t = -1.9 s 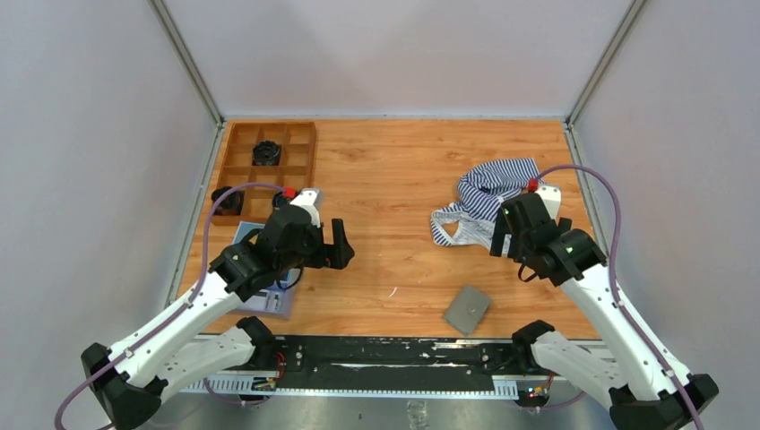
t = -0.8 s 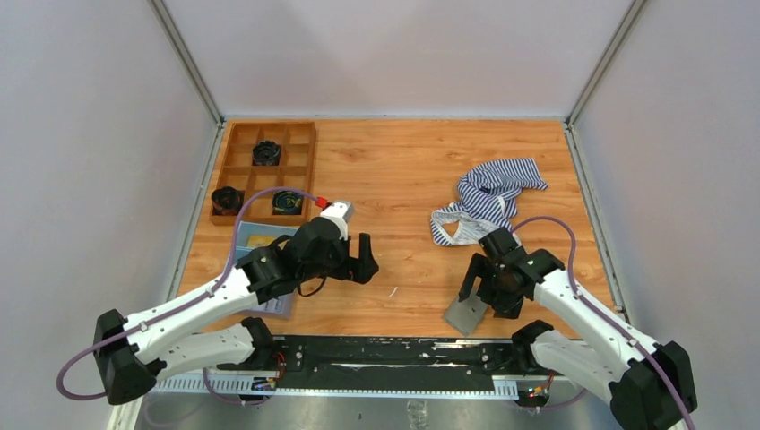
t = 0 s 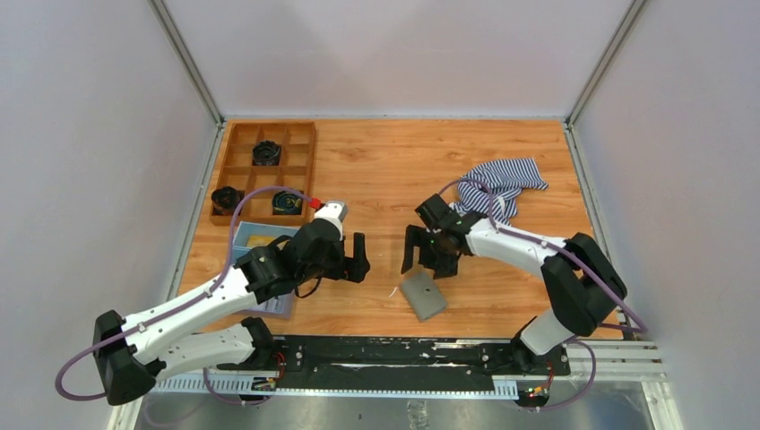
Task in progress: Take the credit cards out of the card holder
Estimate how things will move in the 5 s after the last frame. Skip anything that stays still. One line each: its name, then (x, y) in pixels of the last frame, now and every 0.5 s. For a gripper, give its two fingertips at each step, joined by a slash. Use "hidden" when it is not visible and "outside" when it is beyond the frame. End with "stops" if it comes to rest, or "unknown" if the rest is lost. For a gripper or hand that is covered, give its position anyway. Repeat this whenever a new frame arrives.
robot's left gripper: (336, 258)/(368, 264) (340, 260)/(372, 261) (354, 264)/(385, 265) (356, 266)/(387, 267) (360, 269)/(391, 270) (369, 279)/(399, 279) (363, 267)/(394, 269) (354, 258)/(386, 259) (355, 262)/(388, 262) stops
robot's right gripper: (403, 271)/(432, 277) (416, 293)/(439, 286) (424, 291)/(436, 286) (423, 290)/(430, 287) (427, 283)/(427, 283) (450, 289)/(450, 289) (449, 287)/(463, 291) (425, 281)/(438, 282) (413, 288)/(427, 288) (426, 295)/(436, 295) (422, 289)/(423, 289)

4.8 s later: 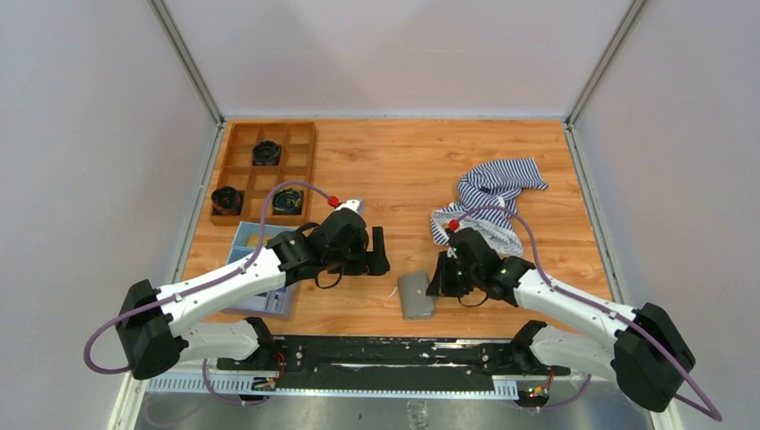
grey card holder: (416, 295) (416, 295) (411, 295) (411, 294) (414, 294) (416, 293) (413, 295) (407, 298) (410, 297) (418, 286) (426, 275)
robot's left gripper: (355, 265)/(388, 265) (344, 261)/(376, 259) (343, 276)/(371, 271) (348, 270)/(373, 263) (368, 261)/(392, 255) (421, 268)/(447, 266) (414, 276)/(440, 276) (384, 286)/(411, 288) (366, 303)/(393, 303) (360, 296)/(388, 296) (350, 282)/(378, 281)
robot's right gripper: (427, 292)/(428, 292) (398, 291)/(403, 291) (372, 297)/(385, 295) (381, 292)/(397, 288) (430, 275)/(446, 277) (451, 280)/(466, 285) (448, 290)/(463, 295) (428, 283)/(445, 285) (414, 297)/(419, 297) (407, 301)/(411, 301) (419, 283)/(419, 283)

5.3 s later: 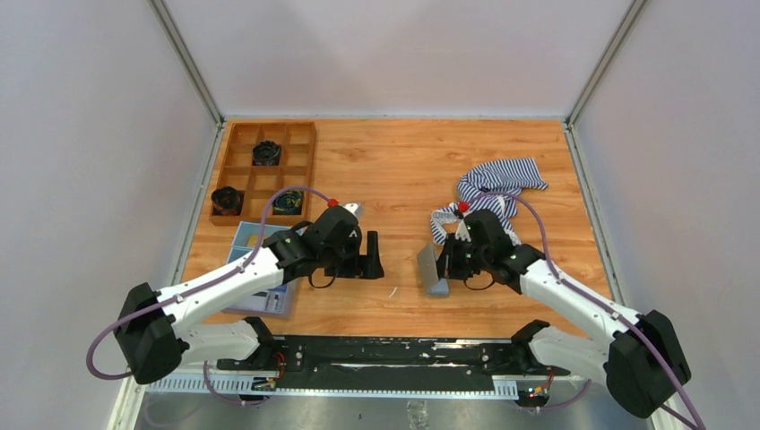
grey card holder: (432, 272) (426, 275) (420, 279) (415, 282) (416, 282) (415, 281) (410, 280) stops
robot's left gripper: (353, 271)/(382, 272) (346, 271)/(375, 273) (358, 272)/(384, 270) (379, 264)/(400, 259) (410, 263)/(430, 260) (418, 266)/(439, 262) (395, 263)/(417, 260) (387, 270)/(408, 266) (386, 271)/(407, 266) (376, 263)/(398, 258) (364, 257)/(386, 252)
robot's right gripper: (429, 274)/(429, 274) (390, 271)/(400, 271) (377, 277)/(390, 277) (395, 257)/(406, 258) (439, 262)/(449, 266) (445, 273)/(455, 278) (430, 280)/(437, 283) (417, 282)/(424, 286) (405, 276)/(411, 279) (394, 272)/(403, 275) (386, 263)/(396, 267)

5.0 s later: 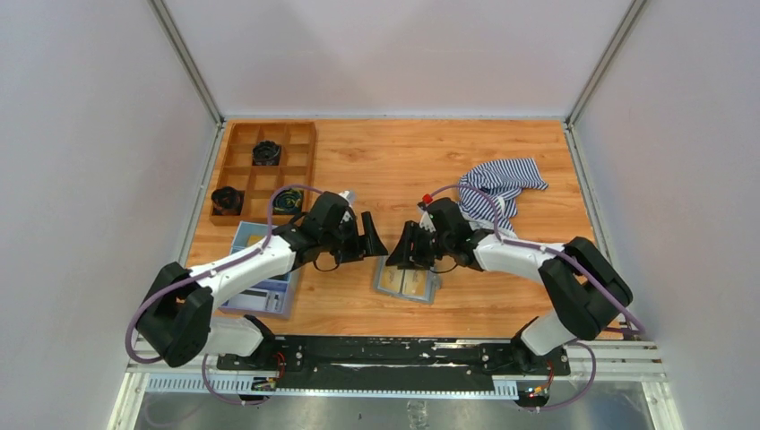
robot's left gripper: (364, 257)/(386, 252) (380, 265)/(392, 262) (381, 270)/(394, 266) (384, 269)/(399, 265) (379, 267)/(396, 264) (385, 271)/(400, 269) (380, 265)/(399, 264) (381, 266)/(398, 265) (381, 272)/(398, 272) stops
robot's right gripper: (386, 263)/(396, 267) (400, 270)/(403, 271) (413, 268)/(416, 270) (418, 268)/(421, 270) (419, 269)/(422, 271) (421, 270)/(424, 272) (422, 272)/(425, 274) (422, 272)/(426, 273) (425, 272)/(429, 274) (428, 278)/(432, 279) (429, 279)/(432, 281)

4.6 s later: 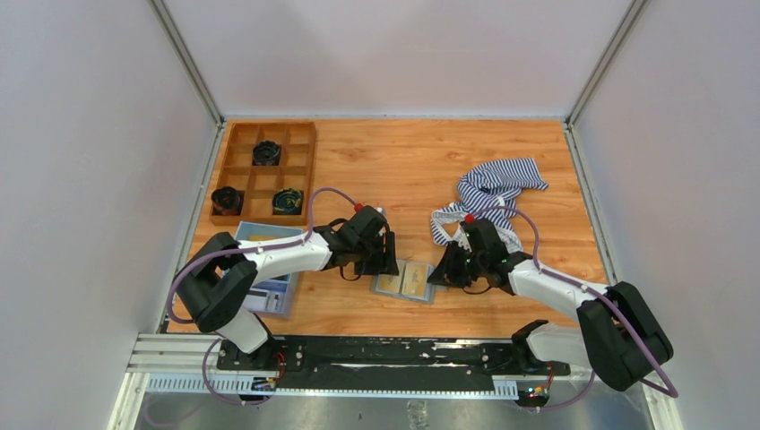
robot's left gripper: (379, 272)/(397, 272) (383, 274)/(401, 273) (395, 272)/(412, 272) (403, 272)/(420, 272) (405, 274)/(422, 274) (415, 273)/(431, 272) (392, 272)/(409, 270) (385, 275)/(401, 273) (383, 278)/(399, 276) (380, 274)/(396, 272) (364, 257)/(380, 253)
robot's right gripper: (429, 279)/(432, 280) (429, 279)/(433, 281) (430, 281)/(433, 282) (434, 279)/(438, 281) (429, 273)/(437, 276) (428, 272)/(435, 275) (425, 274)/(430, 276) (423, 274)/(428, 276) (417, 277)/(422, 279) (405, 274)/(413, 277) (388, 273)/(397, 275)

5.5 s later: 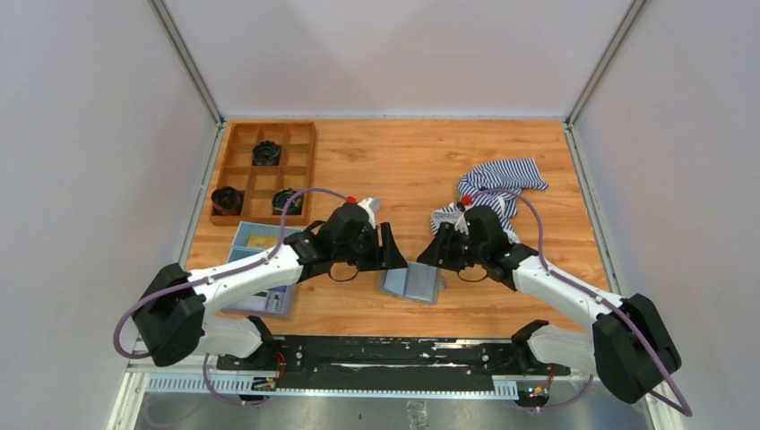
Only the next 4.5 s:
robot's left gripper: (390, 265)/(406, 263) (399, 270)/(415, 268) (386, 275)/(402, 272) (385, 279)/(401, 276) (385, 279)/(401, 276) (385, 279)/(401, 276) (385, 279)/(401, 276) (385, 276)/(400, 273) (367, 260)/(384, 256) (366, 261)/(382, 256)
robot's right gripper: (417, 259)/(427, 262) (423, 274)/(433, 277) (420, 274)/(429, 278) (417, 274)/(425, 278) (417, 270)/(428, 274) (415, 274)/(425, 277) (411, 275)/(422, 279) (406, 275)/(416, 278) (395, 272)/(404, 276) (381, 276)/(390, 278)

